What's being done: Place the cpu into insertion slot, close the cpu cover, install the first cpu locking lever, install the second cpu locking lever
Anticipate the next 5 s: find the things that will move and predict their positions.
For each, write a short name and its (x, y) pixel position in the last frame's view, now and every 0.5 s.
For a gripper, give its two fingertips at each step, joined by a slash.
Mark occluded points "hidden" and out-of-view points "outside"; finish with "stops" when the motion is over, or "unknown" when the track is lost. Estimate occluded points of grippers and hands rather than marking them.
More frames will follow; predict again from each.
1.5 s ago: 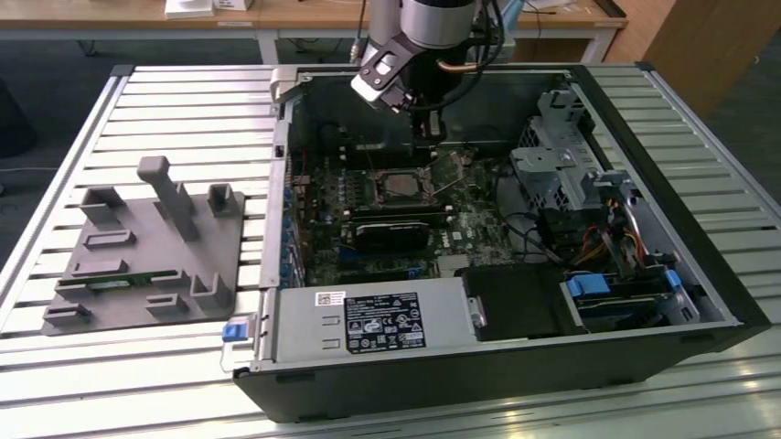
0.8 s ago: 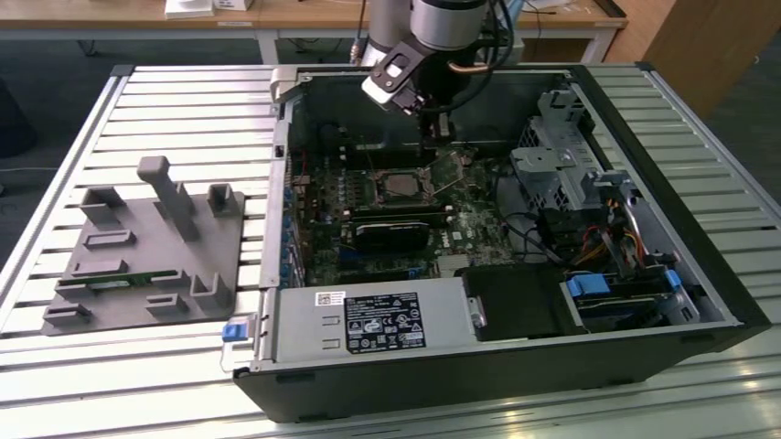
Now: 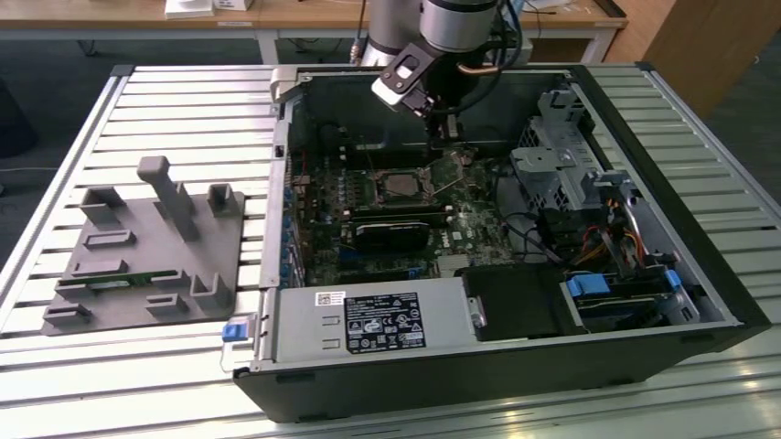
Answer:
gripper: (433, 165)/(432, 165) (437, 165)/(437, 165) (439, 165)/(439, 165) (443, 166)/(443, 165) (445, 167)/(445, 166) (450, 167)/(450, 167) (454, 167)/(454, 167) (456, 167)/(456, 167) (459, 167)/(459, 167) (464, 167)/(464, 166) (468, 166)/(468, 166)

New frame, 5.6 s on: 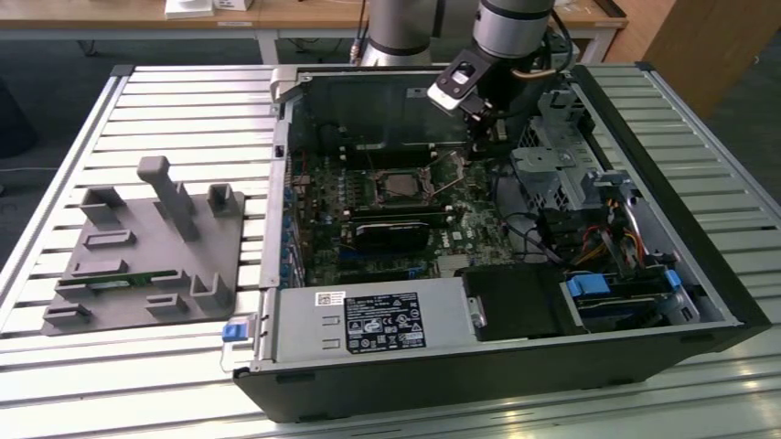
gripper: (471, 166)/(471, 166) (472, 167)/(472, 167) (472, 168)/(472, 168) (471, 171)/(471, 171) (466, 172)/(465, 172) (460, 172)/(459, 172) (456, 171)/(456, 171) (453, 171)/(453, 170) stops

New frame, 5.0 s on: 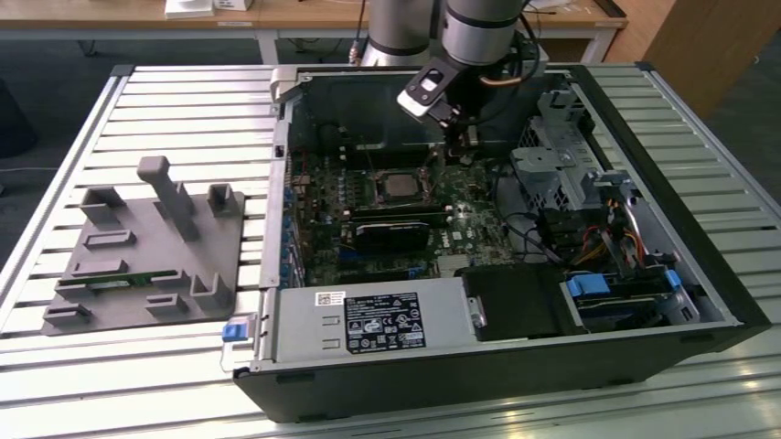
metal cpu socket cover: (434, 166) (433, 166) (432, 166) (430, 166) (429, 165) (428, 165) (426, 165) (413, 174) (400, 184) stops
gripper: (448, 171)/(448, 170) (446, 171)/(446, 171) (444, 171)/(444, 171) (443, 171)/(442, 171) (441, 171)/(441, 171) (439, 171)/(439, 171) (437, 171)/(437, 171) (435, 172)/(434, 171) (432, 172)/(432, 171) (431, 174)/(431, 174) (427, 177)/(427, 176)

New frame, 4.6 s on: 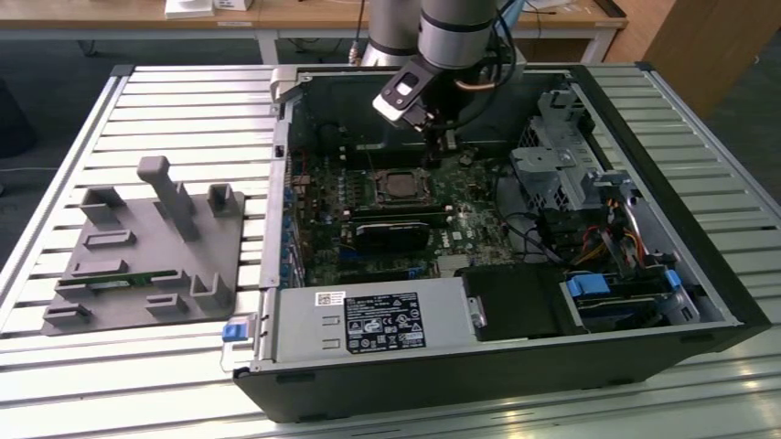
gripper: (430, 175)/(430, 174) (426, 177)/(426, 177) (420, 178)/(420, 178) (417, 183)/(417, 182) (411, 185)/(411, 185) (406, 188)/(406, 187) (404, 188)/(404, 188) stops

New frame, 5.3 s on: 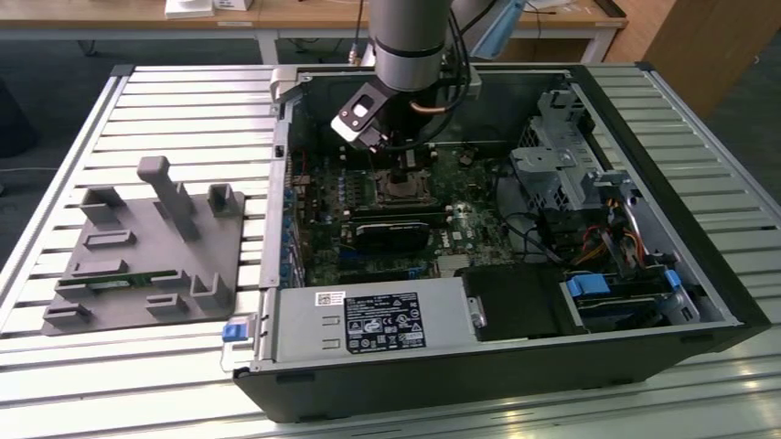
gripper: (398, 188)/(398, 188) (399, 186)/(398, 185) (399, 182)/(399, 181) (399, 176)/(399, 176) (400, 169)/(400, 169) stops

